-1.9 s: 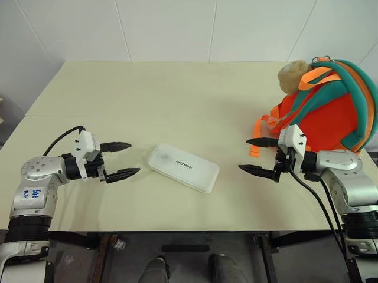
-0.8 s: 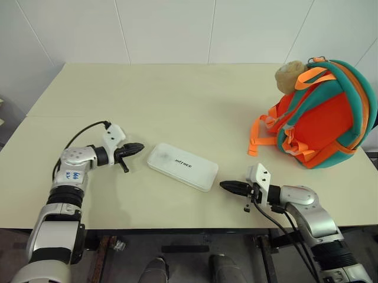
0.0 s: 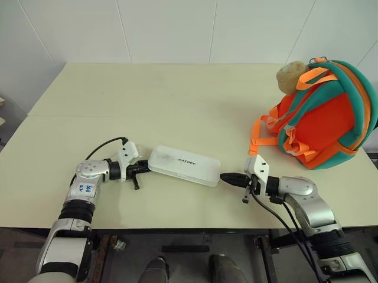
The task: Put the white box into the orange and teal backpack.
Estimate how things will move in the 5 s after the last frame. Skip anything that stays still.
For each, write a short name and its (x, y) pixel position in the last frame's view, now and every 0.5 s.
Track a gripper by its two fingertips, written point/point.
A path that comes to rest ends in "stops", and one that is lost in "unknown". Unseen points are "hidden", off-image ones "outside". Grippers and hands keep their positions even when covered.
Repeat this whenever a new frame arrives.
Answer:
white plastic box: (184, 166) (187, 170) (188, 172) (189, 172) (190, 173) (196, 175) (200, 178) (202, 179) (201, 179) (200, 178) (198, 177)
left gripper: (152, 163)/(152, 167) (148, 168)/(148, 170) (151, 164)/(152, 166) (155, 159)/(155, 161) (155, 165)/(155, 167) (158, 169)/(159, 172) (153, 166)/(159, 178) (150, 165)/(158, 184) (163, 168)/(164, 182) (175, 170)/(171, 180) (183, 170)/(177, 178)
right gripper: (220, 175)/(220, 177) (224, 173)/(224, 175) (226, 174)/(226, 175) (225, 174)/(225, 176) (226, 174)/(226, 175) (235, 173)/(234, 177) (250, 164)/(245, 178) (256, 161)/(250, 183) (247, 166)/(242, 188) (239, 171)/(235, 193) (235, 174)/(231, 195)

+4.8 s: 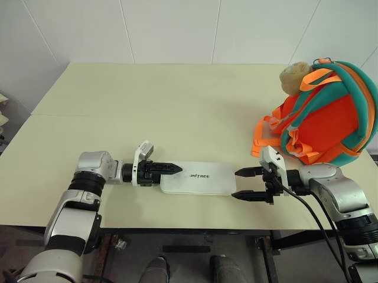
white plastic box: (198, 178) (197, 176) (187, 166) (175, 156) (167, 151) (156, 143) (148, 136) (148, 128) (167, 127) (201, 126) (223, 120)
orange and teal backpack: (323, 115) (323, 115) (323, 115) (323, 115) (303, 117) (270, 121) (251, 134) (252, 143) (251, 142) stops
tan plush zipper charm: (292, 77) (292, 77) (292, 77) (292, 77) (270, 88) (234, 107) (217, 130) (219, 142) (213, 139) (208, 137) (206, 135)
left gripper: (182, 169)/(175, 179) (184, 171)/(178, 178) (175, 165)/(172, 170) (164, 158)/(162, 162) (158, 154)/(156, 158) (148, 147)/(147, 152) (141, 142)/(139, 147) (139, 138)/(138, 143) (157, 136)/(155, 138) (189, 130)/(187, 132) (215, 120)/(212, 131)
right gripper: (234, 173)/(231, 195) (235, 175)/(231, 196) (256, 157)/(245, 177) (291, 119)/(269, 129) (280, 117)/(261, 121) (247, 134)/(237, 138) (237, 159)/(233, 164) (240, 173)/(238, 178) (232, 172)/(230, 177) (227, 172)/(225, 177) (223, 171)/(222, 176)

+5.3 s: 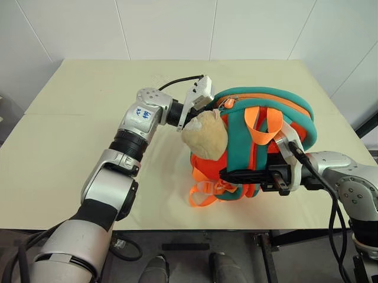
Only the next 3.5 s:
orange and teal backpack: (250, 141) (247, 141) (246, 141) (245, 142) (243, 142) (240, 142) stops
tan plush zipper charm: (205, 135) (196, 133) (204, 137) (202, 138) (187, 129) (162, 122) (171, 159) (164, 167)
left gripper: (223, 117)/(217, 134) (193, 115)/(187, 144) (196, 114)/(189, 150) (201, 120)/(199, 157) (191, 114)/(193, 146) (164, 112)/(166, 132) (171, 150)/(173, 167) (161, 157)/(165, 179)
right gripper: (221, 171)/(220, 176) (220, 172)/(219, 176) (221, 170)/(219, 175) (218, 171)/(217, 175) (217, 171)/(215, 175) (217, 171)/(215, 176) (222, 165)/(218, 172) (246, 155)/(233, 169)

